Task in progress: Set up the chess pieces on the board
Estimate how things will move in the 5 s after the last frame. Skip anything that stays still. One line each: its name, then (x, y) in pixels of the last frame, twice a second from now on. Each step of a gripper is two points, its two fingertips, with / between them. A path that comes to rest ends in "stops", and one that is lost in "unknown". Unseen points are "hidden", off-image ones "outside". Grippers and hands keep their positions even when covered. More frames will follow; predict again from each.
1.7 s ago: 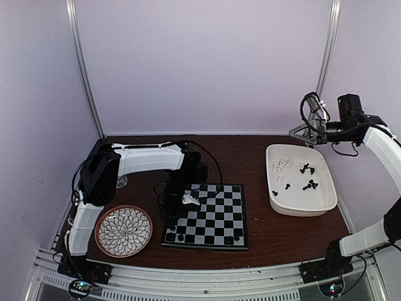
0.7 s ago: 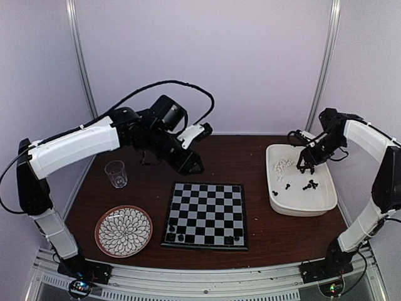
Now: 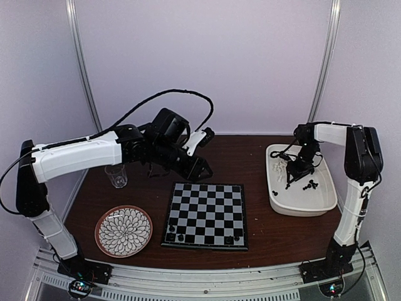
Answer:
black chess pawn: (288, 186) (288, 186) (288, 187) (288, 187) (288, 188) (291, 184) (297, 184) (299, 189) (293, 191) (284, 190) (275, 191)
left gripper: (211, 176)/(213, 174) (211, 176)/(213, 174) (211, 178)/(214, 176) (212, 181)/(215, 179) (213, 182)/(217, 180) (223, 178)/(226, 176) (234, 176)/(237, 173) (239, 177)/(242, 174) stops
right gripper: (287, 184)/(291, 184) (286, 185)/(290, 185) (286, 186)/(290, 186) (286, 187)/(290, 187) (287, 187)/(290, 187) (290, 183)/(293, 184) (295, 183)/(298, 184) (296, 188)/(300, 189) (291, 189)/(294, 190) (284, 185)/(287, 187) (278, 185)/(281, 186)

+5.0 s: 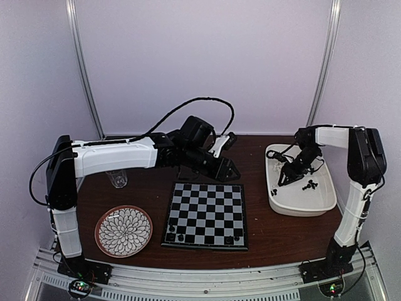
black chess pawn: (275, 191) (277, 190) (280, 189) (284, 189) (285, 188) (286, 189) (286, 188) (284, 184) (278, 177) (275, 174) (275, 173)
left gripper: (239, 178)/(241, 176) (239, 179)/(242, 176) (239, 179)/(242, 177) (239, 179)/(241, 177) (241, 178)/(244, 175) (243, 179)/(245, 176) (242, 180)/(244, 177) (249, 176)/(250, 173) (262, 167)/(263, 164) (270, 162)/(271, 159) (272, 161)/(273, 158)
right gripper: (278, 185)/(281, 186) (276, 186)/(279, 187) (277, 189)/(281, 189) (284, 181)/(288, 182) (287, 182)/(290, 183) (286, 189)/(289, 190) (285, 188)/(288, 189) (282, 183)/(285, 186) (278, 176)/(280, 179) (275, 172)/(277, 175) (274, 172)/(276, 175)

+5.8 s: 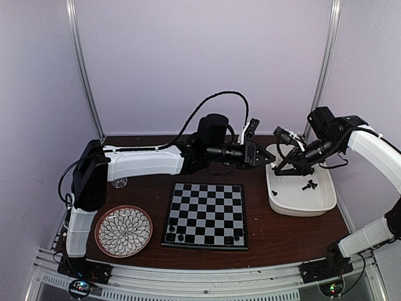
black chess pawn: (274, 173) (278, 174) (284, 174) (281, 177) (277, 185) (269, 189) (249, 175) (244, 174) (244, 173) (245, 172) (246, 165)
left gripper: (275, 159)/(276, 157) (280, 154)/(280, 152) (283, 167)/(283, 165) (268, 176)/(269, 173) (236, 167)/(237, 164) (213, 163)/(214, 160) (232, 175)/(233, 172) (243, 170)/(241, 164) (245, 171)/(244, 167) (246, 171)/(245, 169) (244, 166)/(243, 164)
right gripper: (274, 171)/(276, 175) (278, 172)/(279, 176) (283, 173)/(285, 176) (281, 175)/(282, 178) (276, 183)/(278, 185) (268, 187)/(271, 188) (249, 174)/(251, 176) (244, 173)/(247, 176) (244, 172)/(246, 175) (245, 172)/(246, 175) (246, 164)/(248, 167)

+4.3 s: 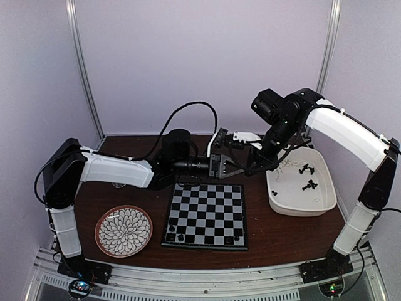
black chess pawn: (244, 172) (245, 172) (247, 151) (243, 139) (236, 139) (236, 139) (244, 150) (244, 179) (237, 212) (237, 223) (236, 231)
left gripper: (246, 171)/(245, 169) (246, 171)/(245, 169) (239, 155)/(239, 152) (236, 142)/(235, 139) (237, 140)/(236, 136) (238, 139)/(237, 137) (215, 158)/(220, 150) (193, 152)/(197, 145) (174, 139)/(175, 136) (170, 150)/(170, 147) (169, 156)/(169, 152)
right gripper: (244, 172)/(246, 175) (245, 172)/(247, 175) (247, 149)/(249, 153) (243, 136)/(244, 139) (236, 137)/(237, 140) (236, 137)/(237, 140) (245, 148)/(246, 151) (244, 177)/(246, 179) (236, 210)/(239, 211) (236, 221)/(239, 221) (235, 230)/(238, 230)

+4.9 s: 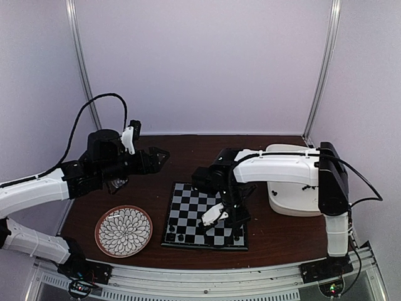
left gripper: (169, 156)/(169, 152) (170, 157)/(170, 153) (170, 158)/(170, 154) (171, 159)/(171, 156) (172, 160)/(172, 157) (176, 161)/(176, 157) (176, 161)/(176, 157) (177, 161)/(177, 157) (178, 161)/(178, 157) (178, 162)/(178, 158) (183, 164)/(183, 160)
right gripper: (235, 230)/(238, 230) (235, 231)/(238, 231) (236, 231)/(239, 231) (235, 231)/(238, 231) (238, 225)/(241, 225) (242, 227)/(245, 228) (238, 233)/(241, 234) (235, 236)/(239, 237) (235, 237)/(240, 237) (235, 237)/(242, 238) (247, 208)/(251, 210)

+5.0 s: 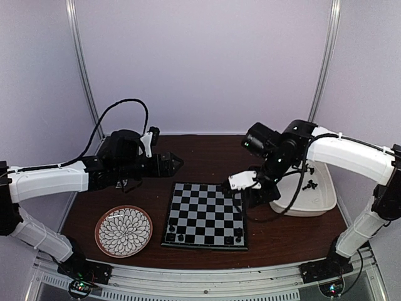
left gripper: (184, 164)/(184, 161) (197, 161)/(197, 157) (200, 165)/(200, 162) (200, 166)/(200, 162) (198, 167)/(198, 164) (197, 167)/(197, 164) (197, 167)/(197, 164) (197, 167)/(197, 164) (197, 167)/(197, 164) (205, 167)/(205, 164) (215, 170)/(216, 166)
right gripper: (247, 206)/(252, 208) (295, 165)/(300, 167) (303, 188)/(307, 188) (294, 163)/(298, 164) (295, 165)/(299, 166) (295, 167)/(299, 167) (296, 173)/(300, 173) (297, 175)/(300, 175) (296, 174)/(299, 175) (286, 159)/(288, 161) (254, 166)/(256, 169)

